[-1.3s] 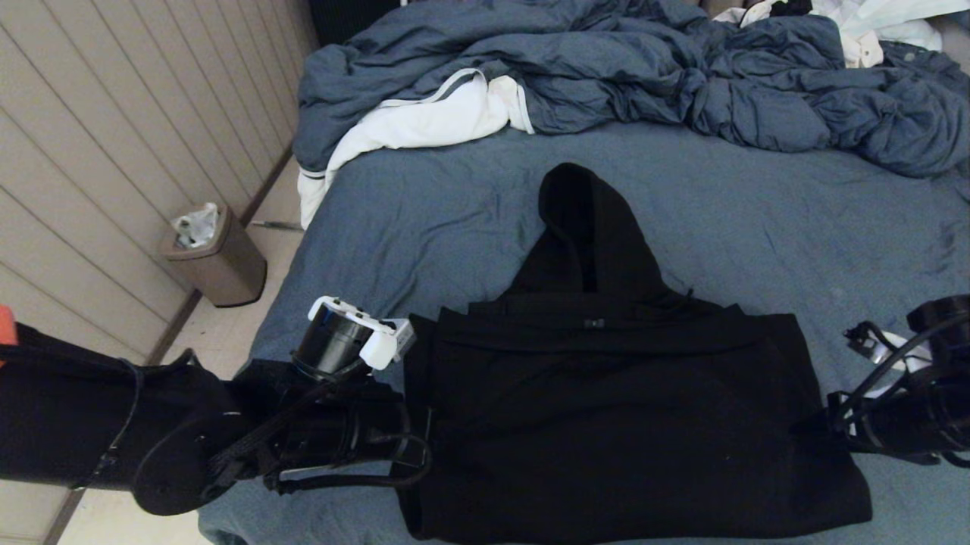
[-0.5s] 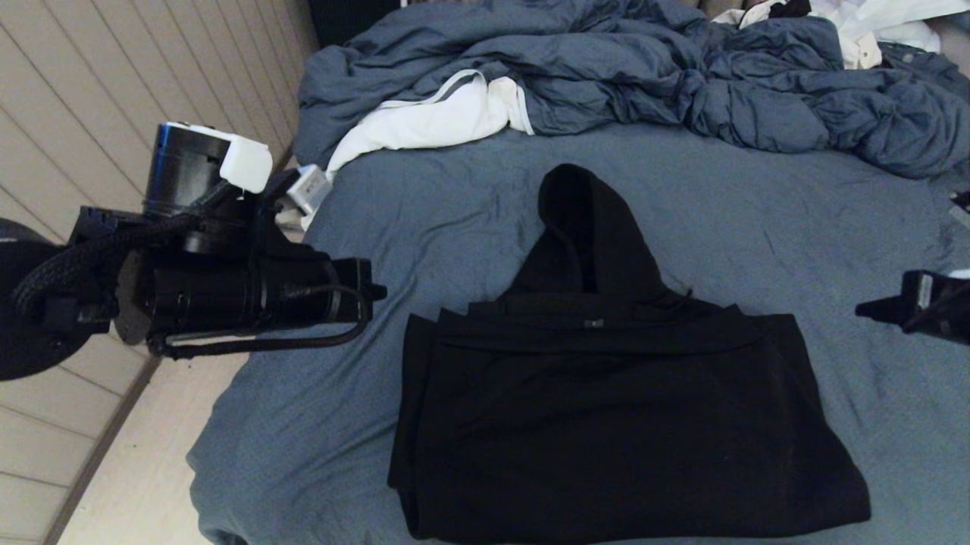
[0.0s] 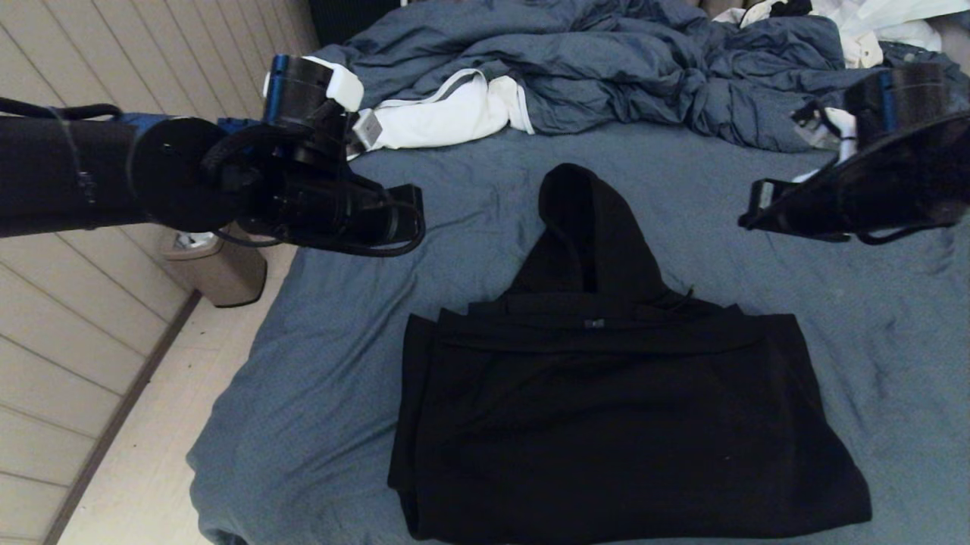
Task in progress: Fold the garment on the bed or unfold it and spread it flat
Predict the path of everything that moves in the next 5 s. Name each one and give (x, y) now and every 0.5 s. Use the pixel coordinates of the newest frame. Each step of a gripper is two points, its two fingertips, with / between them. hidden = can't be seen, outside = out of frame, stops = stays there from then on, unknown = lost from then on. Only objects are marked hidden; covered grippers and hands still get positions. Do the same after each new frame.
robot's left gripper: (417, 228)/(419, 228) (457, 271)/(458, 271) (408, 289)/(410, 289) (368, 295)/(370, 295) (360, 294)/(362, 294) (359, 298)/(361, 298) (362, 306)/(364, 306) (369, 313)/(371, 313) (385, 322)/(387, 322) (392, 332)/(394, 332) (397, 334)/(399, 334)
robot's right gripper: (745, 228)/(747, 228) (648, 213)/(650, 213) (636, 208)/(638, 209) (613, 199)/(646, 202) (595, 211)/(640, 215) (615, 217)/(617, 217) (621, 209)/(622, 210) (640, 232)/(641, 233) (691, 297)/(693, 297) (697, 372)/(699, 372) (674, 404)/(676, 404)

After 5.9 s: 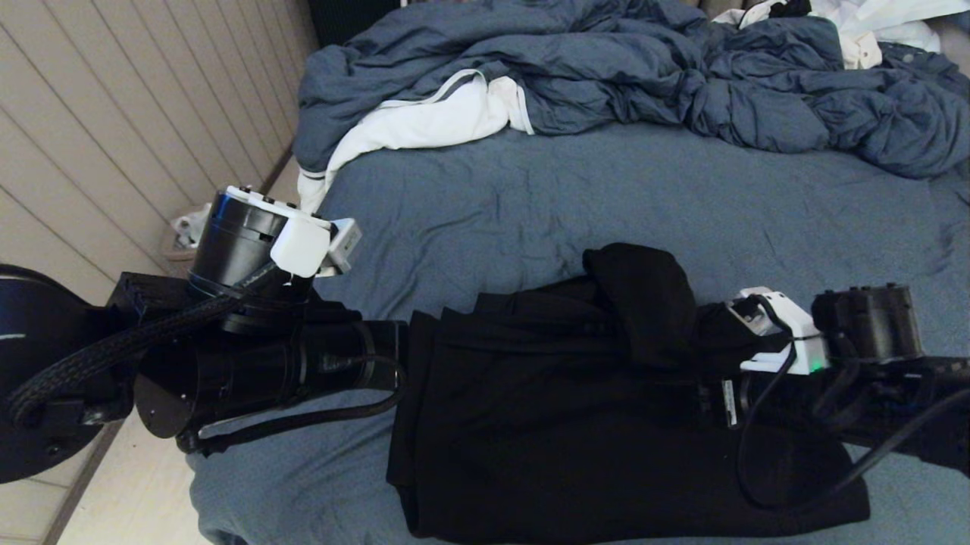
robot's left gripper: (402, 342)/(404, 342) (410, 333)/(411, 333) (418, 292)/(420, 292) (438, 309)/(440, 309) (472, 329)/(473, 329) (486, 339)/(487, 339) (486, 343)/(488, 343) (485, 347)/(487, 347) (486, 349)/(488, 349) (491, 356)/(493, 357) (492, 360)/(493, 360)
robot's right gripper: (661, 395)/(709, 383) (674, 385)/(732, 373) (681, 318)/(744, 310) (647, 259)/(710, 262) (631, 274)/(696, 274) (621, 286)/(689, 277) (612, 296)/(665, 282) (633, 282)/(635, 282) (638, 321)/(640, 320) (647, 396)/(649, 395) (614, 409)/(644, 392)

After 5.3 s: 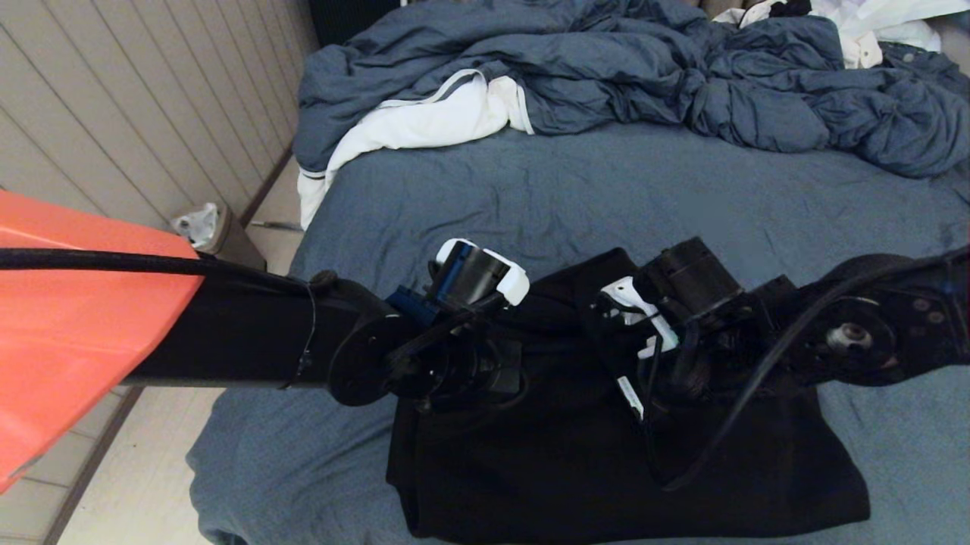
robot's right gripper: (610, 404)/(655, 377) (619, 381)/(682, 349) (655, 286)/(659, 285) (627, 296)/(629, 295) (626, 351)/(629, 351) (620, 367)/(622, 366) (636, 332)/(639, 331) (653, 338)/(655, 338) (644, 388)/(646, 387) (637, 403)/(639, 403) (647, 373)/(649, 372)

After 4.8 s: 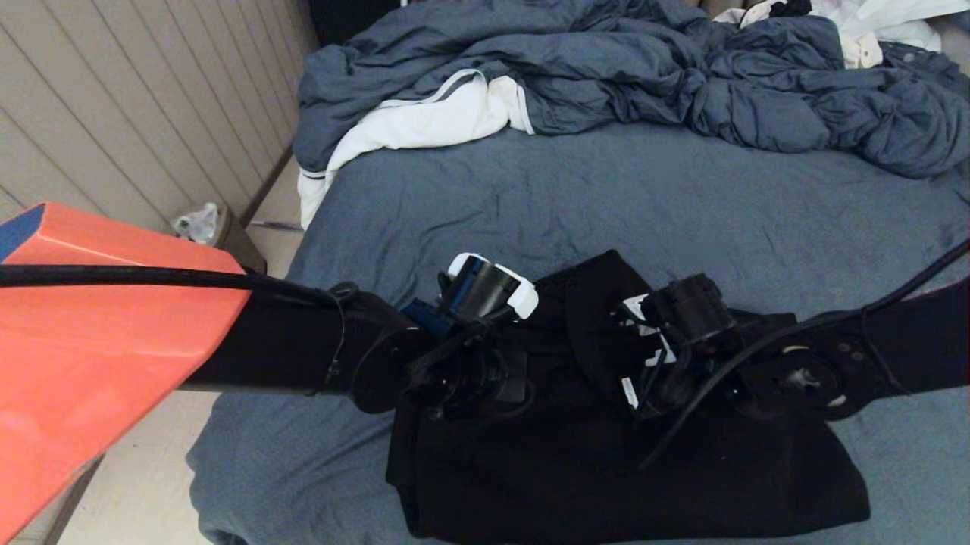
black hoodie: (617, 415) (617, 415) (617, 415) (617, 415) (617, 415) (616, 415) (615, 415) (615, 415) (630, 409) (693, 411) (727, 411)
robot's left gripper: (498, 371)/(500, 371) (480, 322)/(482, 322) (408, 305)/(409, 305) (330, 360)/(331, 360) (322, 366)/(324, 366) (324, 367)/(325, 367) (326, 370)/(327, 370) stops
robot's right gripper: (638, 393)/(640, 393) (683, 338)/(685, 338) (821, 360)/(824, 360) (856, 417)/(873, 420) (812, 429)/(870, 438) (762, 423)/(825, 431) (739, 431)/(800, 439) (750, 428)/(772, 431) (790, 407)/(797, 409) (856, 408)/(864, 410) (940, 403)/(949, 406)

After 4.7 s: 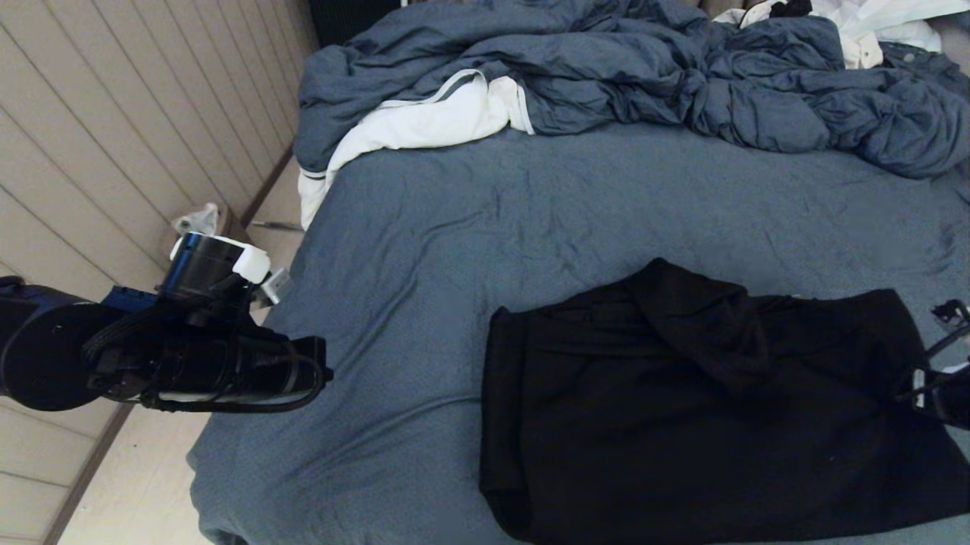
black hoodie: (718, 413) (731, 409) (706, 402) (650, 401) (624, 406) (626, 410) (626, 410) (623, 408) (617, 402) stops
robot's left gripper: (327, 376)/(328, 375) (330, 377)/(332, 377) (332, 379)/(334, 379) (333, 382)/(335, 382) (339, 392)/(341, 392) (349, 402)/(350, 402) stops
robot's right gripper: (889, 412)/(897, 414) (922, 384)/(930, 386) (763, 323)/(770, 323) (619, 294)/(626, 292) (546, 355)/(552, 352) (566, 385)/(570, 380) (552, 389)/(557, 384) (530, 410)/(556, 379) (516, 405)/(556, 356) (526, 386)/(568, 339) (568, 365)/(570, 363)

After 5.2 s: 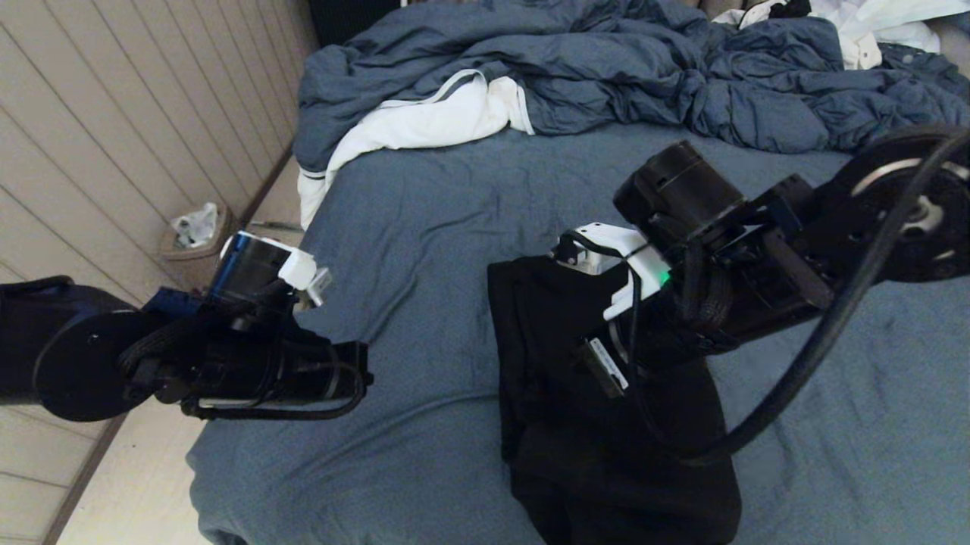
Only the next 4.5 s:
robot's left gripper: (367, 379)/(369, 379) (440, 318)/(441, 318) (528, 335)/(530, 335) (539, 352)/(540, 352) (529, 348)/(530, 348) (526, 343)/(527, 343) (524, 322)/(526, 322) (528, 330)/(530, 330) (514, 326)/(516, 326) (501, 320)/(503, 320)
robot's right gripper: (582, 374)/(584, 372) (641, 367)/(643, 366) (637, 399)/(639, 398) (616, 432)/(618, 431) (622, 492)/(624, 491) (630, 503)/(632, 501) (666, 452)/(668, 451) (664, 457)/(666, 456) (669, 508)/(671, 506) (676, 514)/(678, 513)

